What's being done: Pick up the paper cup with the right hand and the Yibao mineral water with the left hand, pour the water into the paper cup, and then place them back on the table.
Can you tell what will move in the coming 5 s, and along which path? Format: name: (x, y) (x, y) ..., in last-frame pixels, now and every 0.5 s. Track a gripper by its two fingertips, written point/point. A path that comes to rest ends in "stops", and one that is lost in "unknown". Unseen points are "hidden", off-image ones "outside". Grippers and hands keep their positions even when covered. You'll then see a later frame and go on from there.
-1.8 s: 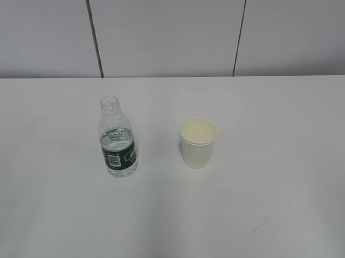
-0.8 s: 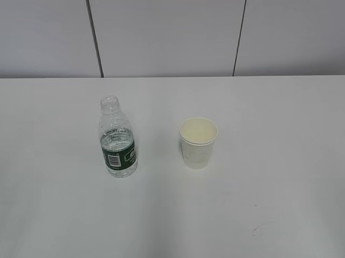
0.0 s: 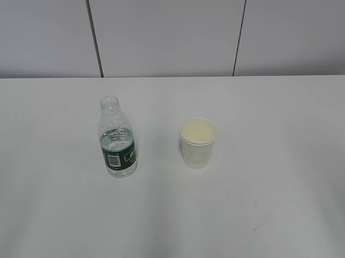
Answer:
robot's left gripper: outside outside outside outside/(23, 107) (60, 140)/(83, 149) (75, 157)/(96, 167) (76, 157)/(97, 168) (77, 157)/(97, 168) (78, 158)/(99, 169) (86, 162)/(106, 173) (100, 149)/(123, 161)
robot's right gripper: outside outside (323, 65)/outside (275, 89)/(306, 74) (240, 128)/(263, 112) (222, 153)/(241, 135) (212, 164)/(230, 147) (199, 161)/(216, 143) (184, 156)/(200, 137) (185, 152)/(198, 135) (184, 152)/(198, 136)

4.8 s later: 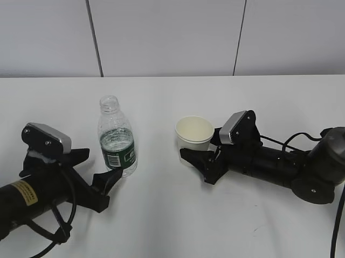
clear water bottle with green label: (118, 139) (118, 139) (118, 139) (116, 138) (115, 135) (115, 124) (113, 120) (115, 121) (117, 121) stops
white paper cup: (194, 141) (194, 141) (194, 141) (189, 147) (182, 154) (167, 162) (160, 164) (160, 162) (160, 163) (158, 167) (157, 171)
robot's left gripper: (94, 157)/(116, 170) (109, 145)/(132, 157) (114, 146)/(133, 157) (114, 146)/(129, 154) (112, 141)/(126, 151) (108, 122)/(121, 136) (108, 112)/(118, 128) (107, 111)/(115, 128) (108, 107)/(114, 124) (108, 103)/(112, 119) (109, 103)/(111, 119)
robot's right gripper: (185, 152)/(198, 136) (184, 152)/(198, 136) (184, 152)/(197, 136) (183, 155)/(195, 138) (176, 167)/(186, 148) (162, 178)/(169, 155) (152, 181)/(159, 158) (153, 174)/(161, 152) (154, 178)/(161, 155) (152, 180)/(160, 157) (151, 187)/(157, 162)

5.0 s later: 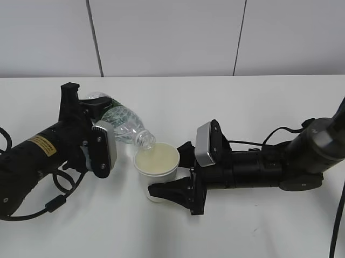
clear water bottle with green label: (118, 119) (117, 120) (117, 120) (116, 119) (116, 116) (116, 115) (116, 114) (116, 114) (116, 114) (117, 113) (119, 112)
white paper cup: (157, 171) (157, 175) (157, 179) (157, 180) (157, 181) (157, 181) (157, 181) (157, 181) (157, 181) (157, 179) (161, 169)
robot's left gripper: (109, 103)/(111, 119) (109, 103)/(111, 119) (110, 103)/(111, 119) (110, 103)/(110, 119) (108, 94)/(109, 111) (108, 95)/(109, 111) (108, 95)/(109, 111) (108, 94)/(109, 110) (108, 94)/(109, 110) (109, 94)/(109, 110) (109, 106)/(117, 123)
robot's right gripper: (152, 188)/(157, 163) (152, 192)/(157, 166) (153, 196)/(157, 170) (154, 198)/(158, 172) (154, 198)/(158, 172) (154, 198)/(158, 172) (154, 198)/(158, 172) (154, 198)/(158, 172) (154, 198)/(158, 172) (154, 198)/(158, 172) (153, 190)/(159, 165)

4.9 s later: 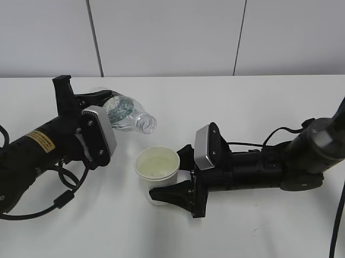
clear water bottle with green label: (119, 111) (117, 116) (114, 122) (117, 126) (121, 129) stops
white paper cup: (157, 175) (172, 148) (187, 121) (195, 113) (196, 118) (197, 122) stops
robot's left gripper: (109, 97)/(116, 114) (105, 120)/(119, 129) (113, 129)/(127, 134) (116, 137)/(129, 144) (120, 140)/(133, 147) (120, 140)/(133, 147) (118, 139)/(136, 149) (107, 145)/(125, 154) (69, 140)/(91, 147) (26, 132)/(50, 137) (31, 112)/(54, 115)
robot's right gripper: (153, 192)/(158, 167) (154, 170)/(163, 148) (175, 125)/(192, 110) (185, 120)/(203, 108) (186, 128)/(204, 116) (186, 128)/(204, 117) (184, 133)/(206, 119) (196, 145)/(219, 132) (215, 138)/(241, 129) (258, 124)/(286, 122) (273, 114)/(301, 113)

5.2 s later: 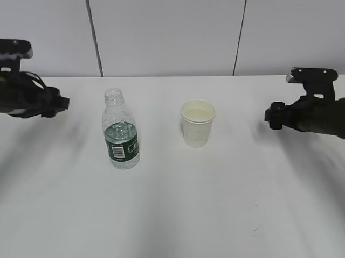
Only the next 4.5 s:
robot's left gripper: (41, 100)/(62, 102) (33, 85)/(54, 86) outside/(17, 102) outside outside outside stops
robot's right gripper: (271, 116)/(298, 115) (282, 120)/(310, 117) (299, 113)/(329, 108) (318, 118)/outside outside outside outside stops

